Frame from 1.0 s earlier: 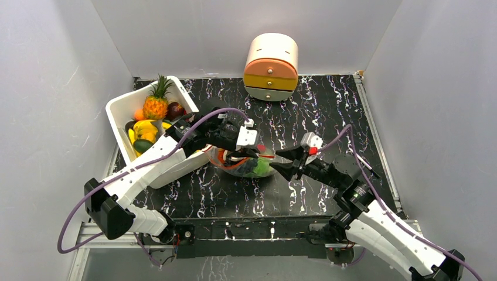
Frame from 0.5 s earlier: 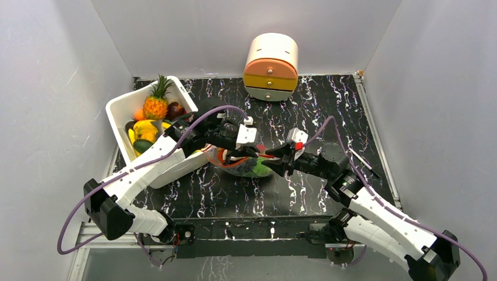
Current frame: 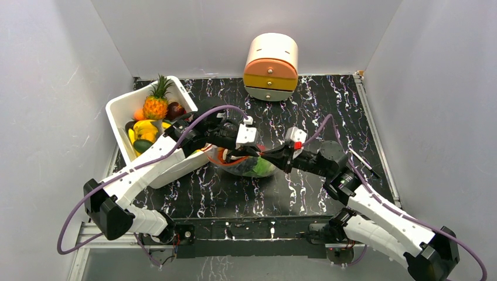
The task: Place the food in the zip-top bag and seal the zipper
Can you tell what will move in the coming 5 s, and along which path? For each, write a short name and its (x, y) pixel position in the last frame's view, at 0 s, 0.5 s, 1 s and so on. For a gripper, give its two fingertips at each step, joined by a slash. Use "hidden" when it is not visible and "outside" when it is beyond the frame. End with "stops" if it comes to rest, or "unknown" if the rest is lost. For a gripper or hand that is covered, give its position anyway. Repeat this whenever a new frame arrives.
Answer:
clear zip-top bag of food with red zipper: (243, 161) (254, 167) (259, 165) (263, 167) (271, 164) (277, 164) (280, 168) (285, 171) (286, 167) (284, 160) (285, 158)
robot's left gripper: (260, 154)/(260, 154) (261, 152)/(261, 152) (257, 151)/(257, 151) (252, 152)/(252, 152) (248, 152)/(248, 153) (244, 153)/(244, 154) (245, 155)/(245, 155) (249, 159)/(249, 159) (248, 146)/(250, 149) (240, 129)/(251, 143) (230, 115)/(250, 125)
robot's right gripper: (261, 154)/(261, 154) (273, 149)/(273, 149) (284, 146)/(284, 146) (294, 143)/(294, 143) (302, 142)/(302, 142) (311, 142)/(311, 142) (314, 147)/(314, 147) (316, 148)/(316, 148) (304, 138)/(304, 138) (292, 132)/(311, 131) (293, 127)/(316, 127)

